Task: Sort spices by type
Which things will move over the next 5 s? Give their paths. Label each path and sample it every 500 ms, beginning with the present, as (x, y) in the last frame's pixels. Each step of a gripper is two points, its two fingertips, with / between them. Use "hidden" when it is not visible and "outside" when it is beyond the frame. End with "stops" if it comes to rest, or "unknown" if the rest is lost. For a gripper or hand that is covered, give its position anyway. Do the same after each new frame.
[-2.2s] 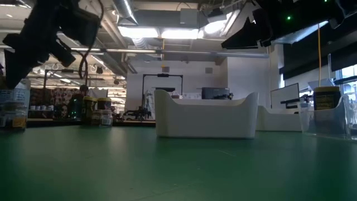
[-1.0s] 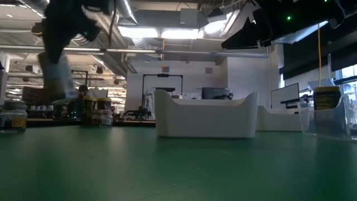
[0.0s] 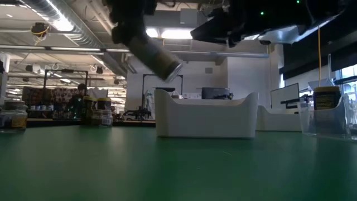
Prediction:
white-labelled bottle of brown spice: (155, 56) (163, 46) (171, 41) (176, 53) (190, 72) (195, 80) (195, 95) (194, 104) (194, 107) (195, 110) (195, 111)
robot's left gripper: (143, 55)/(147, 42) (158, 37)/(162, 22) (169, 30)/(174, 15) (172, 44)/(180, 38) (185, 58)/(195, 55) (194, 65)/(204, 64) (192, 86)/(202, 88) (192, 92)/(201, 94) (191, 92)/(201, 94) (190, 92)/(203, 94) (188, 70)/(201, 70)
robot's right gripper: (189, 36)/(190, 38) (182, 38)/(183, 38) (183, 40)/(183, 40) (219, 44)/(220, 44) (235, 55)/(235, 55) (235, 57)/(235, 57) (236, 58)/(236, 58) stops

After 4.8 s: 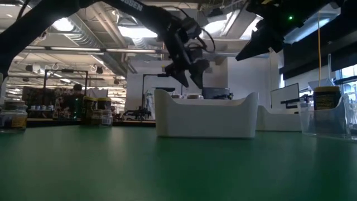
robot's left gripper: (189, 86)/(202, 87) (179, 42)/(190, 39) (137, 37)/(148, 31) (105, 48)/(117, 40) (64, 40)/(77, 32) (12, 43)/(19, 36) outside outside outside (24, 64)/(24, 63) (14, 55)/(14, 55)

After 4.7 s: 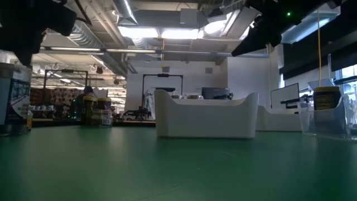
tall spice jar with dark green label: (11, 99) (11, 99) (14, 99) (35, 99) (71, 102) (91, 104) stops
robot's left gripper: (26, 65)/(26, 65) (13, 62)/(13, 62) (1, 70)/(1, 70) (35, 70)/(35, 70) (77, 76)/(77, 75) (111, 62)/(111, 62) (133, 19)/(133, 19) (142, 12)/(145, 0) (124, 28)/(123, 15) (111, 57)/(111, 49) (98, 80)/(99, 78)

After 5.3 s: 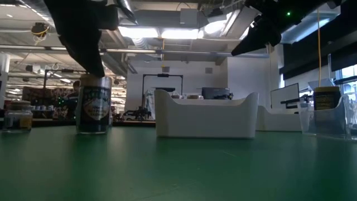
tall spice jar with dark green label: (94, 104) (93, 103) (91, 104) (90, 104) (90, 104) (90, 104) (90, 104) (90, 104) (91, 100) (117, 77) (147, 61)
robot's left gripper: (100, 81)/(102, 79) (101, 85)/(103, 82) (106, 73)/(108, 67) (100, 76)/(102, 73) (99, 77)/(103, 70) (95, 82)/(99, 77) (97, 91)/(100, 90) (91, 101)/(93, 104) (91, 104)/(92, 106) (121, 77)/(125, 75) (145, 65)/(154, 62)

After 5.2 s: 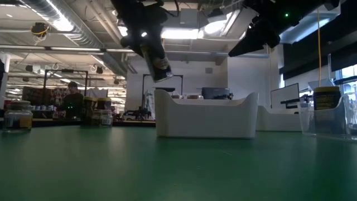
tall spice jar with dark green label: (156, 59) (164, 73) (173, 86) (178, 97) (178, 105) (177, 111) stops
robot's left gripper: (153, 62)/(163, 58) (166, 74)/(176, 72) (175, 80)/(186, 79) (173, 98)/(183, 99) (171, 107)/(181, 109) (170, 104)/(182, 105) (150, 73)/(161, 75) (106, 65)/(116, 71) (81, 67)/(91, 65) (44, 76)/(53, 76) (28, 93)/(34, 98)

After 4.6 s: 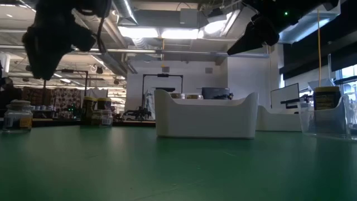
small glass jar with orange label: (18, 116) (18, 116) (18, 116) (17, 116) (15, 116) (25, 112) (67, 91) (115, 66) (156, 49) (178, 42) (185, 45)
robot's left gripper: (37, 80)/(46, 81) (23, 95)/(28, 103) (21, 104)/(20, 115) (13, 112)/(7, 124) (10, 114)/(4, 120) (12, 113)/(6, 117) (59, 93)/(56, 93) (107, 69)/(108, 63) (152, 53)/(153, 40) (172, 52)/(175, 39) (182, 46)/(186, 35)
robot's right gripper: (227, 54)/(227, 54) (225, 51)/(225, 51) (225, 51)/(225, 51) (225, 52)/(225, 52) (226, 52)/(226, 52) (226, 52)/(226, 52) (226, 52)/(226, 52) (225, 48)/(225, 48) (215, 34)/(215, 35) (188, 36)/(188, 37) (194, 56)/(194, 56)

